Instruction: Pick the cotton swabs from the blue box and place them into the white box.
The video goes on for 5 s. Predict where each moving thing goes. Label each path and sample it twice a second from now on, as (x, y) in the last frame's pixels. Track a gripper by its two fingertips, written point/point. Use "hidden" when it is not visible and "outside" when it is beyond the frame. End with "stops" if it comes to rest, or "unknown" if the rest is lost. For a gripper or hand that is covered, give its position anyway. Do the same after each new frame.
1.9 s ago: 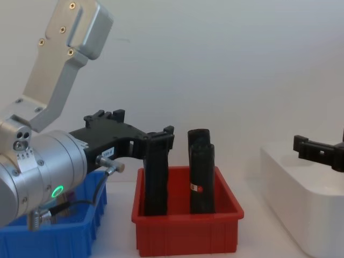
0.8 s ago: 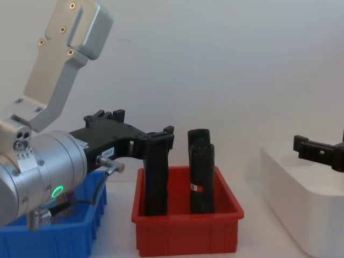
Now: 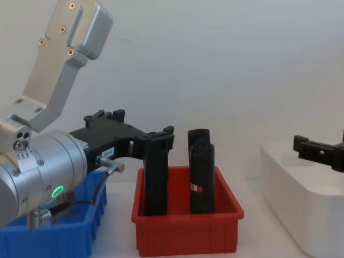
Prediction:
clear swab jar with light blue lid: (42, 219) (42, 219) (42, 219) (42, 219) (42, 219) (42, 219) (42, 219) (42, 219) (46, 211) (50, 203) (57, 178)
left gripper: (120, 116)/(169, 133) (117, 117)/(166, 133) (92, 126)/(141, 141) (59, 144)/(106, 155) (37, 161)/(83, 170) (23, 179)/(68, 186) (21, 187)/(63, 193) (23, 192)/(62, 197) (27, 184)/(62, 189) (32, 176)/(63, 180) (40, 150)/(70, 155)

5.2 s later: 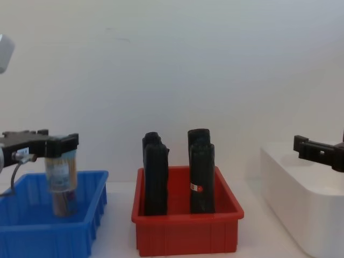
clear swab jar with light blue lid: (61, 164) (84, 146) (117, 134) (154, 124) (177, 118) (185, 115) (189, 114) stops
left gripper: (44, 135)/(74, 140) (68, 115)/(97, 121) (102, 102)/(129, 106) (140, 91)/(165, 94) (162, 82)/(189, 85) (170, 79)/(197, 82) (173, 77)/(200, 81) stops
right gripper: (298, 143)/(343, 134) (298, 143)/(343, 134) (298, 143)/(343, 134) (298, 143)/(343, 134) (297, 143)/(343, 135) (293, 144)/(341, 135) (276, 150)/(322, 138) (266, 152)/(310, 140) (269, 150)/(313, 139) (264, 148)/(309, 137) (250, 145)/(294, 133)

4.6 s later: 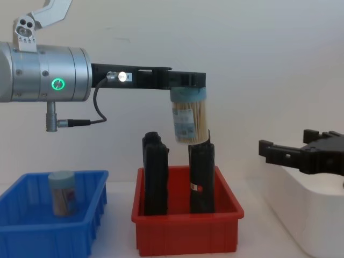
left gripper: (174, 77)/(202, 80) (174, 77)/(202, 80) (174, 77)/(202, 80) (174, 77)/(202, 80) (174, 77)/(202, 80) (174, 77)/(202, 80) (174, 77)/(202, 80) (174, 77)/(202, 80) (171, 76)/(203, 80) (168, 75)/(205, 80) (165, 75)/(207, 80)
right gripper: (263, 148)/(309, 137) (247, 144)/(290, 132) (231, 141)/(273, 128) (216, 138)/(255, 124) (202, 137)/(239, 122) (191, 137)/(227, 122) (180, 137)/(216, 123) (171, 136)/(206, 123) (171, 135)/(202, 124) (171, 134)/(199, 124) (175, 134)/(203, 124)

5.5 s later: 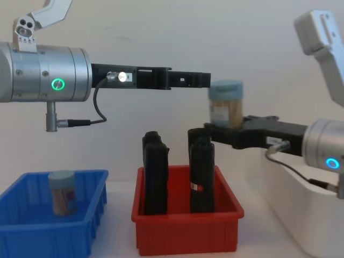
clear swab jar with light blue lid: (226, 110) (281, 109) hidden hidden hidden hidden hidden hidden hidden hidden hidden
left gripper: (165, 75)/(207, 80) (165, 75)/(207, 80) (165, 75)/(207, 80) (165, 75)/(207, 80) (165, 75)/(207, 80) (165, 75)/(207, 80) (162, 80)/(204, 87) (156, 94)/(196, 103) (146, 105)/(188, 118) (131, 112)/(177, 128) (123, 115)/(171, 132)
right gripper: (209, 131)/(236, 121) (261, 127)/(292, 120) outside outside outside outside outside outside (307, 145)/(343, 137) (298, 143)/(343, 135) (298, 143)/(343, 134)

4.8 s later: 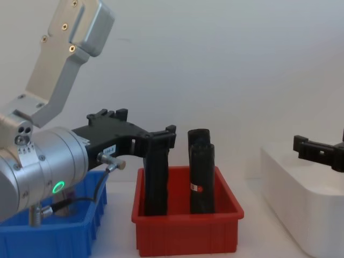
right gripper: (298, 143)/(343, 134) (298, 143)/(343, 134) (298, 143)/(343, 134) (298, 143)/(343, 134) (298, 143)/(343, 134) (298, 143)/(343, 134) (290, 143)/(337, 133) (267, 147)/(312, 135) (244, 152)/(285, 140) (226, 156)/(264, 143) (208, 157)/(246, 146)

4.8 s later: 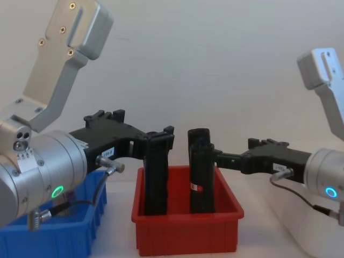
black garbage bag roll: (203, 187) (203, 187) (203, 187) (201, 187) (198, 175) (211, 140) (242, 113) (290, 105) (325, 110) hidden hidden
right gripper: (215, 156)/(252, 144) (198, 159)/(236, 148) (191, 164)/(223, 154) (191, 166)/(213, 159) (189, 154)/(210, 148) (205, 120)/(226, 115) (239, 95)/(256, 90) (288, 85)/(307, 79) (323, 89)/(339, 84) (327, 89)/(343, 82) (325, 87)/(343, 80)

